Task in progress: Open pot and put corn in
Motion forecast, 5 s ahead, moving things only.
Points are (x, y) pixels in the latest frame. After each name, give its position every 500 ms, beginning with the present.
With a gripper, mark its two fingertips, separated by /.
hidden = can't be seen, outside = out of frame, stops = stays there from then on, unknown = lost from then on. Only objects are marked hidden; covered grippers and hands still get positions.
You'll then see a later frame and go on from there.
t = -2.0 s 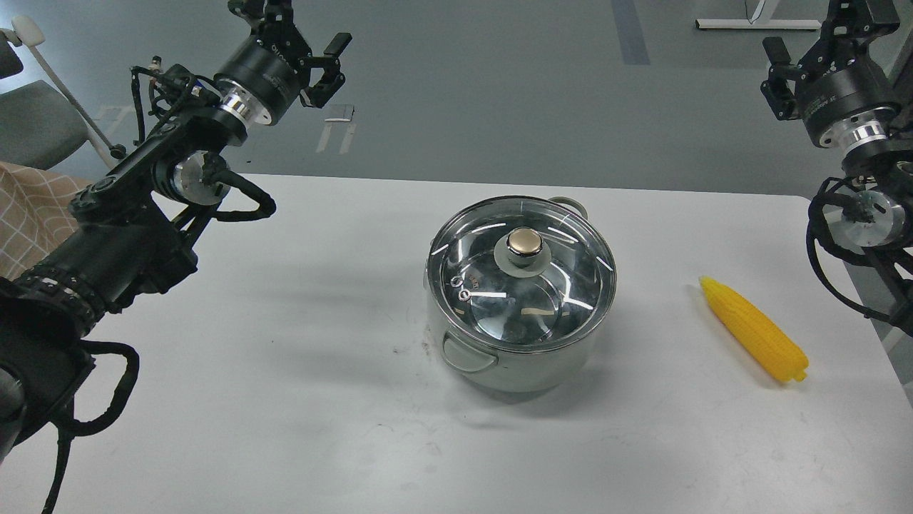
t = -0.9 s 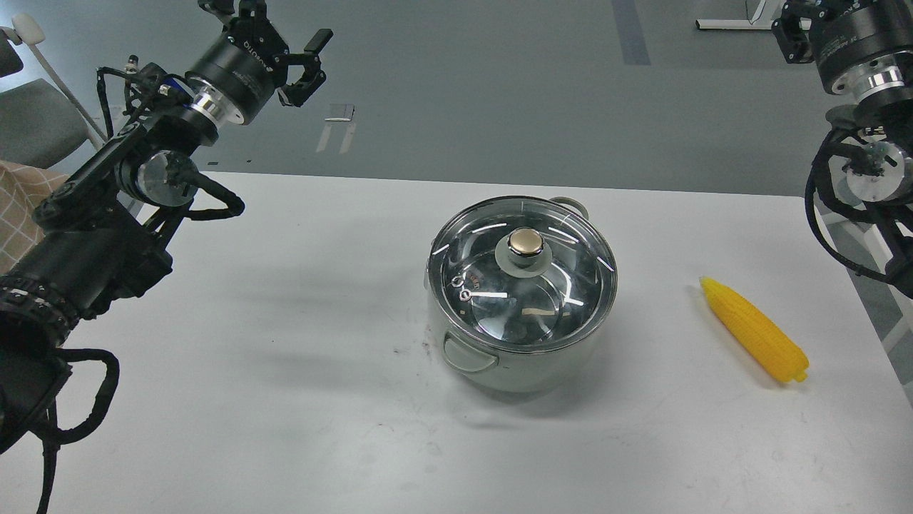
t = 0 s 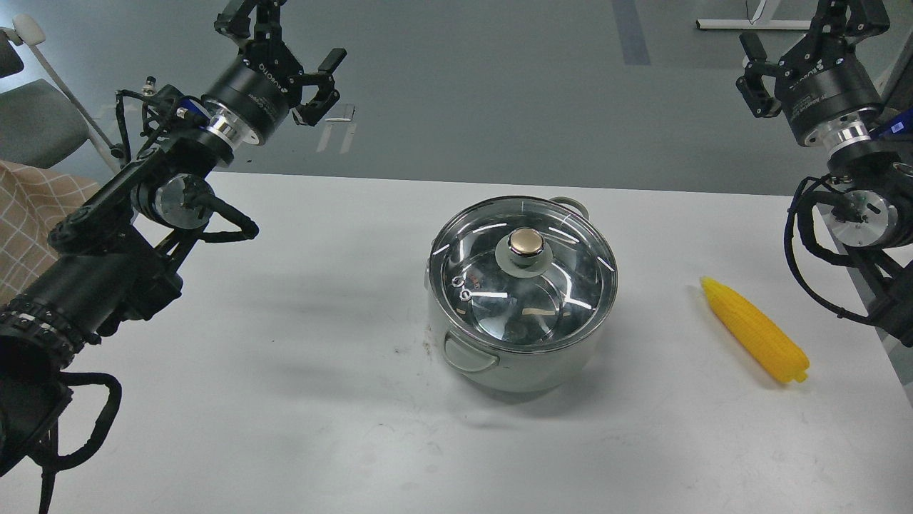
glass pot lid with gold knob: (522, 273) (522, 273) (522, 273) (522, 273) (522, 273) (522, 273) (523, 266) (522, 209) (347, 179) (260, 272) (251, 303)
robot's left gripper: outside/(340, 47) outside/(411, 15) (554, 142)/(512, 91) (585, 235)/(552, 178) (557, 261)/(527, 211) (549, 258)/(528, 226) (544, 251)/(534, 236) (552, 194)/(542, 176) (360, 156)/(350, 138) (274, 252)/(262, 237) (260, 277)/(247, 267)
robot's right gripper: outside/(750, 36) outside/(780, 40) (849, 18)/(791, 76) (847, 43)/(791, 98) (844, 54)/(789, 109) (840, 57)/(786, 111) (840, 58)/(786, 112) (841, 57)/(787, 111) (838, 57)/(784, 111) (833, 61)/(780, 114) (831, 65)/(778, 118)

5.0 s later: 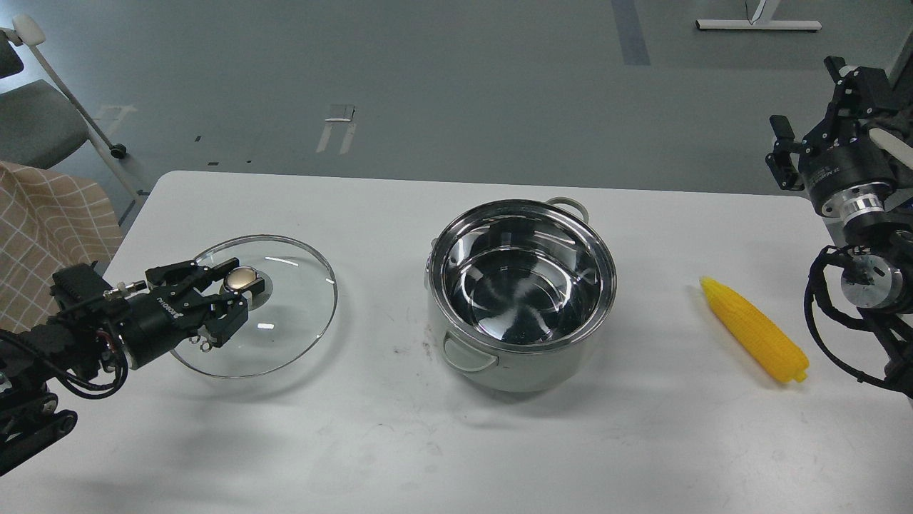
glass pot lid with gold knob: (251, 306) (241, 321) (242, 331) stops
yellow corn cob: (755, 330) (755, 330) (755, 330) (755, 330) (755, 330) (755, 330) (755, 330) (758, 323) (766, 281) (679, 256) (562, 245)
robot's left gripper: (259, 278)/(246, 268) (250, 295)/(235, 284) (255, 317)/(218, 291) (226, 239)/(179, 218) (223, 28)/(210, 64) outside/(266, 15) outside/(290, 18) stops
robot's right gripper: (831, 65)/(778, 118) (829, 72)/(777, 125) (826, 73)/(774, 126) (830, 66)/(778, 120) (826, 32)/(826, 81) (816, 244)/(870, 231) (767, 327)/(813, 302) (760, 337)/(770, 330) (773, 298)/(773, 298) (724, 177)/(724, 176) (538, 222)/(538, 221)

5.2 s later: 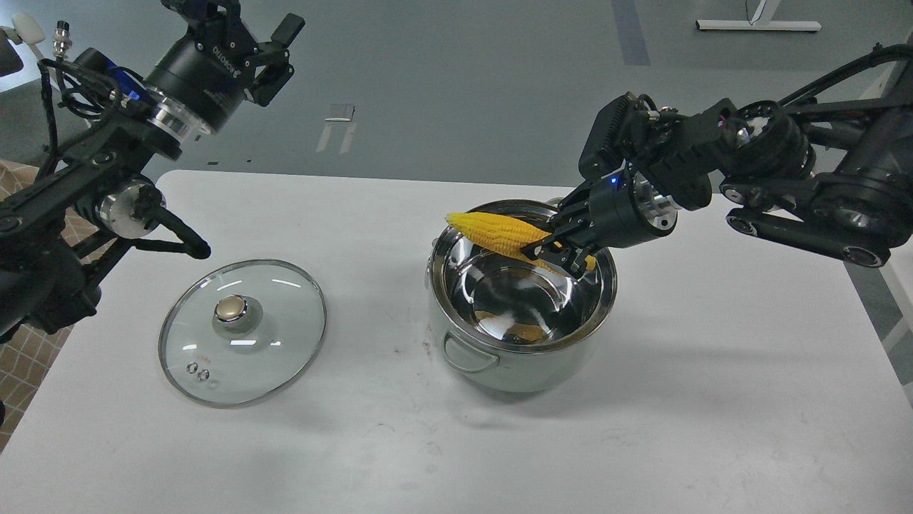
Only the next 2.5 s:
yellow corn cob: (521, 241) (518, 272) (516, 280) (516, 286) (516, 293) (516, 296)
robot's left gripper: outside/(294, 16) outside/(292, 15) outside/(292, 15) outside/(292, 16) outside/(304, 23) (300, 6)/(341, 68)
robot's right gripper: (538, 256)/(538, 255) (529, 285)/(532, 280) (530, 309)/(543, 276) (510, 241)/(539, 194) outside outside/(695, 11)

